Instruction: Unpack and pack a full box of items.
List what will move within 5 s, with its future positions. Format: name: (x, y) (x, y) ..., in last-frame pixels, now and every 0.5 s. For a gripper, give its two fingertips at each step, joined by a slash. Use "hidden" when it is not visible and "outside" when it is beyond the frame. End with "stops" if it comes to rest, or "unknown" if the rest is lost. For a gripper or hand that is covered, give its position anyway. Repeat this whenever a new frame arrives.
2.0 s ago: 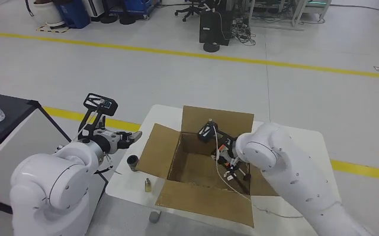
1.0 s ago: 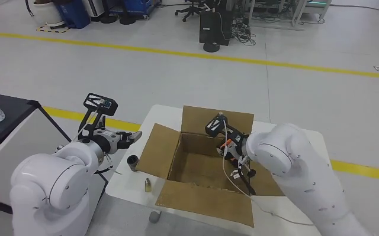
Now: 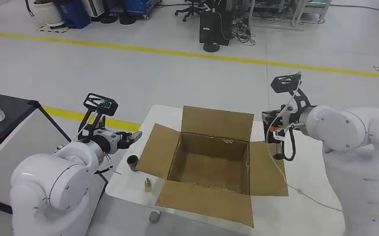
black and orange vise: (274, 131) (282, 133) (282, 133) (289, 136) (298, 142) (309, 148) (312, 155) (311, 159) (309, 161) (304, 165) (299, 168)
right gripper: (266, 116)/(269, 126) (274, 119)/(277, 128) (274, 119)/(277, 128) (282, 122)/(285, 131) (292, 127)/(295, 135) (305, 133)/(309, 142) (308, 140)/(314, 148) (307, 144)/(313, 152) (305, 147)/(312, 155) (300, 152)/(308, 159) (296, 156)/(305, 163)

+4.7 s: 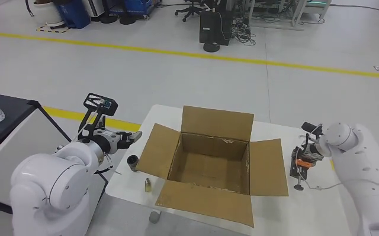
black and orange vise: (301, 166) (298, 170) (297, 173) (296, 174) stops
right gripper: (297, 154)/(306, 161) (295, 157)/(304, 164) (294, 160)/(304, 167) (294, 158)/(309, 167) (295, 153)/(318, 165) (297, 148)/(326, 164) (303, 138)/(337, 157) (307, 139)/(340, 159) (305, 146)/(338, 166) (305, 146)/(339, 166) (302, 151)/(335, 173)

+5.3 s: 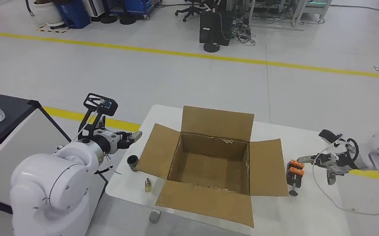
right gripper: (297, 160)/(330, 184) (297, 163)/(330, 188) (297, 163)/(330, 188) (296, 163)/(329, 187) (293, 160)/(327, 183) (288, 158)/(322, 178) (283, 157)/(315, 176) (281, 157)/(311, 176) (281, 158)/(309, 177) (281, 160)/(307, 178) (284, 163)/(303, 177)

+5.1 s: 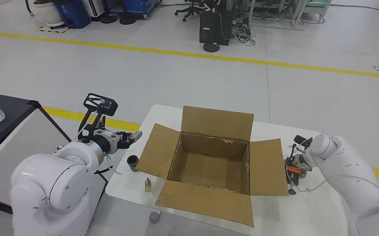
black and orange vise: (293, 174) (290, 171) (287, 167) (287, 167) (287, 167) (287, 167) (287, 167) (286, 167) (285, 167) (285, 166) (289, 165)
right gripper: (285, 163)/(302, 177) (289, 160)/(301, 171) (293, 156)/(299, 166) (280, 155)/(305, 172) (274, 159)/(303, 176) (274, 157)/(302, 175) (273, 158)/(303, 171) (275, 159)/(300, 170) (277, 160)/(296, 170) (280, 161)/(292, 169) (284, 157)/(292, 166)

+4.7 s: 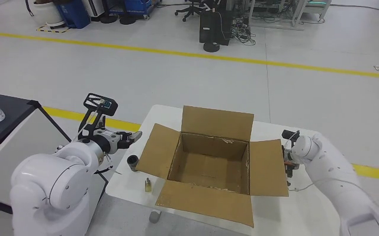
black and orange vise: (285, 166) (291, 164) (310, 160) (307, 158) (301, 156) (297, 153) (291, 149) (270, 145) (254, 144) (249, 145) (241, 146)
right gripper: (281, 161)/(291, 169) (286, 154)/(293, 163) (302, 147)/(306, 156) (298, 145)/(300, 153) (293, 144)/(292, 149) (288, 142)/(286, 147) (282, 139)/(280, 143) (260, 137)/(258, 142) (243, 138)/(242, 143) (238, 140)/(237, 145) (230, 142)/(230, 147)

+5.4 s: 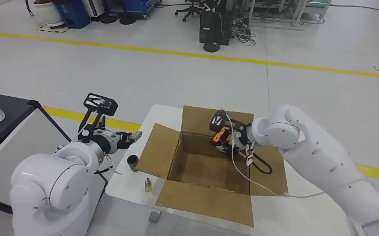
black and orange vise: (227, 145) (217, 150) (218, 151) (218, 154) (217, 155) (220, 159) (225, 165) (224, 165) (222, 166) (221, 169) (221, 169)
right gripper: (217, 143)/(218, 148) (207, 150)/(208, 156) (208, 150)/(209, 155) (209, 152)/(210, 158) (209, 153)/(211, 159) (211, 155)/(214, 160) (217, 158)/(222, 163) (217, 158)/(223, 163) (214, 159)/(223, 163) (205, 160)/(233, 165) (209, 157)/(236, 162)

